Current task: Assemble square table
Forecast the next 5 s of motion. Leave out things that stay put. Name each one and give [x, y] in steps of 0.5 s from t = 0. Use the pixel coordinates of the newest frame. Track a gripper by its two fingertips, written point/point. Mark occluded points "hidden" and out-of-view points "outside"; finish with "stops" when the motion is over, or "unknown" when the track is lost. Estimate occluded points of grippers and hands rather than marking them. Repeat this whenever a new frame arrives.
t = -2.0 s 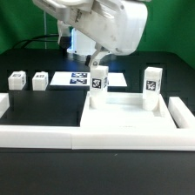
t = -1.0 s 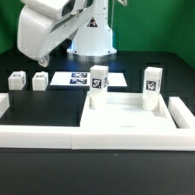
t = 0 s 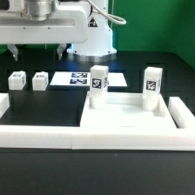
gripper: [22, 60]/[53, 59] [26, 63]/[55, 62] [25, 66]/[52, 63] [26, 70]/[54, 67] [30, 73]/[57, 70] [27, 71]/[54, 68] [22, 67]/[48, 65] [24, 69]/[49, 67] [25, 70]/[50, 67] [28, 74]/[54, 71] [28, 83]/[53, 79]

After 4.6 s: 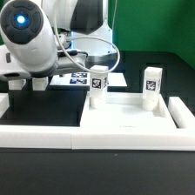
white table leg with tags: [41, 81] [42, 81] [43, 81] [43, 80] [44, 66] [48, 49] [67, 37] [90, 32] [110, 37] [123, 42] [120, 53]
gripper: [31, 77]/[57, 74] [28, 83]/[53, 79] [36, 82]/[47, 80] [36, 82]/[47, 80] [36, 73]/[48, 70] [42, 46]/[55, 44] [51, 42]/[64, 40] [71, 28]/[86, 27] [73, 30]/[88, 29] [116, 29]/[134, 26] [104, 32]/[122, 31]

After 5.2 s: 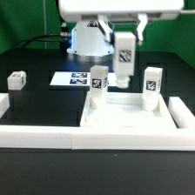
white table leg with tags: [124, 59] [147, 83] [162, 80] [160, 86] [161, 93] [162, 96] [160, 103] [162, 104] stops
gripper: [116, 46]/[133, 46] [136, 69]/[153, 68] [150, 68]/[167, 67] [151, 74]/[169, 73] [149, 80]/[166, 80] [152, 84]/[169, 83] [151, 91]/[168, 91] [151, 92]/[172, 92] [143, 93]/[179, 92] [142, 94]/[179, 92] [152, 87]/[189, 83]

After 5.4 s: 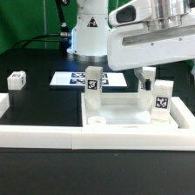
white table leg with tags: [162, 103] [162, 103] [162, 103] [163, 103] [164, 103] [170, 103] [172, 103] stops
white square tabletop: [126, 112] [126, 112] [126, 112] [127, 112] [130, 112] [134, 112] [137, 112] stops
gripper: [150, 90]/[187, 84] [148, 87]/[186, 84] [147, 94]/[184, 94] [147, 94]/[183, 95] [158, 94]/[173, 95] [166, 95]/[178, 99] [182, 96]/[186, 101] [172, 93]/[187, 103] [163, 94]/[192, 101] [154, 99]/[193, 99] [161, 100]/[186, 101]

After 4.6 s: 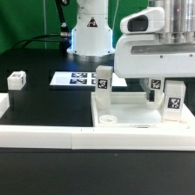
gripper: [154, 101]/[192, 101] [164, 100]/[182, 101] [166, 100]/[181, 103] [172, 99]/[177, 104] [173, 98]/[178, 105] [163, 97]/[190, 106] [160, 99]/outside [167, 100]/[185, 103] [171, 99]/[179, 104] [174, 101]/[176, 106] [165, 96]/[188, 106]

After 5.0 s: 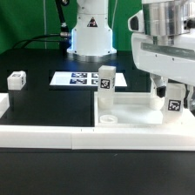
white table leg with tags: [174, 105] [174, 103] [174, 102] [174, 101] [172, 104] [167, 105] stops
white square tabletop: [139, 112] [139, 111] [139, 110] [139, 110] [137, 110] [133, 108] [133, 112] stops
gripper: [165, 96]/[188, 106] [155, 97]/[192, 101] [162, 99]/[185, 101] [169, 96]/[183, 100] [174, 98]/[175, 104] [170, 99]/[168, 105] [170, 98]/[168, 106] [171, 95]/[167, 109] [171, 95]/[167, 109] [171, 95]/[167, 109] [149, 71]/[157, 80]

